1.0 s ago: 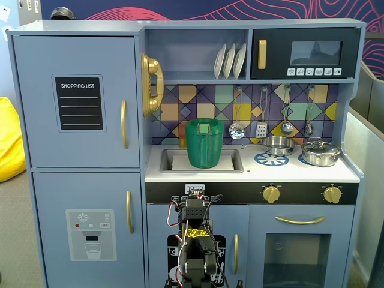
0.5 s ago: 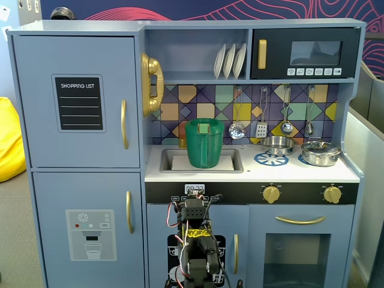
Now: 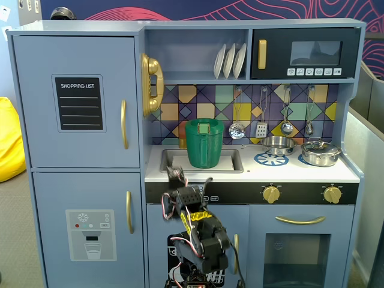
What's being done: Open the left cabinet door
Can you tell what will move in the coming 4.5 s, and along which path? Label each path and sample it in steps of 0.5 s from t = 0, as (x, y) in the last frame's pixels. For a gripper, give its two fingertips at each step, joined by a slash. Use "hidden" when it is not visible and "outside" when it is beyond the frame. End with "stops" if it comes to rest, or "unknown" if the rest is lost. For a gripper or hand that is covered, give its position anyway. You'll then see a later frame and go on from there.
blue cabinet door with shopping list: (79, 103) (79, 103) (79, 103) (78, 104) (74, 108) (76, 107) (76, 107) (60, 115) (52, 116) (52, 116)
gripper: (173, 215)/(173, 216) (147, 147)/(139, 148) (132, 134)/(120, 136) (118, 127)/(108, 130) (104, 134)/(94, 141) (147, 141)/(136, 144) (151, 143)/(142, 146) (115, 147)/(108, 152) (151, 166)/(145, 168) (198, 257)/(194, 257)

